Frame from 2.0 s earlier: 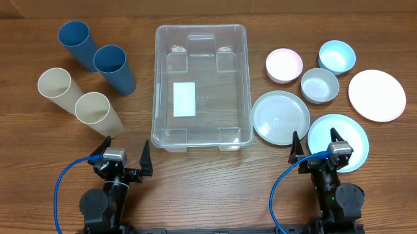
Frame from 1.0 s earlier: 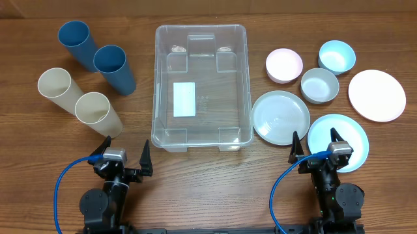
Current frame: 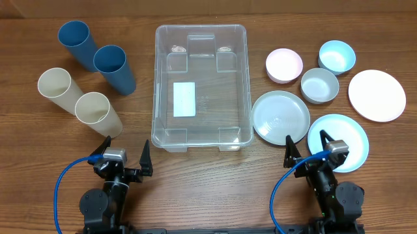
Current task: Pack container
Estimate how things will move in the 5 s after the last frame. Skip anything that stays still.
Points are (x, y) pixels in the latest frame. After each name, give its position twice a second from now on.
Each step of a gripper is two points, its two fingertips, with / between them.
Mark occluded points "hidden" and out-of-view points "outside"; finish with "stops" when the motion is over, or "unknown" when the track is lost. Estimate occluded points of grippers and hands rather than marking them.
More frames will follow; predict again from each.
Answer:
grey plate: (281, 118) (281, 118) (281, 118) (281, 118) (281, 118) (281, 118) (286, 111) (295, 98) (271, 83) (222, 71) (202, 101)
robot's right gripper: (288, 137)/(320, 133) (295, 122)/(329, 122) (273, 116)/(301, 123) (275, 123)/(302, 135) (281, 128)/(298, 149) (284, 138)/(292, 150) (290, 143)/(290, 143) (311, 120)/(311, 120) (324, 84)/(324, 84) (245, 83)/(245, 83) (232, 103)/(232, 103)

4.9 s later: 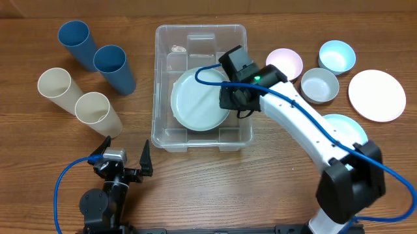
grey plate: (201, 99) (206, 112) stops
pale pink plate: (377, 96) (377, 96) (377, 96) (377, 96) (377, 96) (377, 96) (369, 97) (377, 87) (367, 47) (268, 72) (200, 103)
robot's right gripper: (232, 101)/(232, 101) (227, 105)/(238, 106) (232, 75)/(249, 77) (351, 71)/(367, 84) (387, 107)/(396, 123) (380, 111)/(388, 129) (376, 123)/(377, 126) (385, 116)/(385, 116) (408, 74)/(408, 74) (267, 84)/(267, 84) (230, 104)/(230, 104)

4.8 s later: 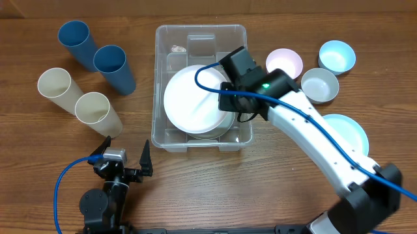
pale pink plate: (197, 99) (204, 109) (206, 112) stops
light blue plate: (338, 143) (338, 143) (338, 143) (338, 143) (338, 143) (338, 143) (338, 143) (336, 141) (333, 133) (296, 120) (242, 106)
robot's right gripper: (230, 101)/(230, 101) (222, 102)/(241, 104) (227, 103)/(248, 103) (305, 100)/(332, 112) (357, 135)/(371, 157) (340, 152)/(350, 171) (339, 159)/(347, 178) (341, 169)/(341, 170) (339, 163)/(339, 163) (354, 119)/(354, 119) (262, 95)/(262, 95)

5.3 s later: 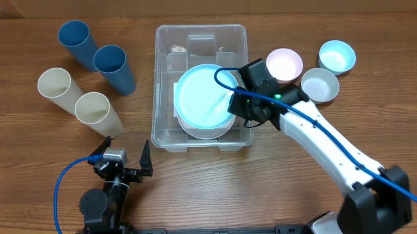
light blue plate: (207, 97) (210, 111) (210, 111) (210, 111) (210, 111) (210, 111) (210, 111) (210, 111) (212, 111) (217, 110) (221, 109)
grey bowl: (319, 86) (319, 86) hidden hidden (315, 85) (303, 85) (265, 42) (201, 45) (201, 52) (224, 55) (231, 64)
clear plastic bin: (202, 86) (206, 88) (206, 88) (206, 88) (206, 88) (206, 88) (206, 88) (206, 88) (208, 88) (214, 86) (218, 84)
robot's right gripper: (237, 107)/(237, 107) (224, 107)/(243, 112) (246, 71)/(270, 78) (327, 77)/(344, 93) (318, 100)/(322, 105) (323, 101)/(323, 101) (280, 52)/(281, 52) (211, 49)/(213, 50) (215, 61)/(217, 62) (241, 55)/(243, 56) (230, 57)/(246, 64)

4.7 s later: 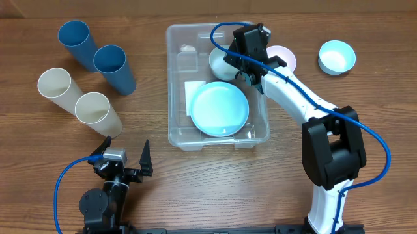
grey bowl: (227, 62) (235, 65) stops
pink bowl: (278, 63) (278, 63) (278, 63) (278, 63) (278, 63) (272, 51) (265, 37) (254, 30) (227, 55) (235, 62) (237, 64)
robot's right gripper: (232, 50)/(247, 58) (224, 61)/(242, 66) (225, 45)/(254, 48) (295, 37)/(320, 51) (283, 65)/(296, 74) (289, 74)/(289, 74) (309, 60)/(309, 60) (260, 40)/(260, 40) (248, 59)/(248, 59) (251, 54)/(261, 57) (253, 49)/(264, 51)

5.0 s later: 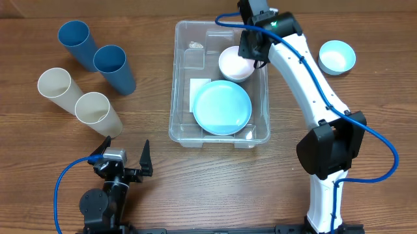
light blue bowl: (337, 57) (337, 57) (337, 57) (318, 47) (287, 30) (256, 14) (239, 45) (237, 61) stops
robot's right gripper: (253, 49)/(264, 51) (322, 23)/(347, 39) (342, 48)/(360, 66) (335, 78)/(335, 79) (341, 58)/(341, 58) (274, 25)/(274, 25) (254, 41)/(255, 41) (244, 38)/(265, 47) (246, 57)/(270, 64) (298, 39)/(328, 55) (398, 47)/outside

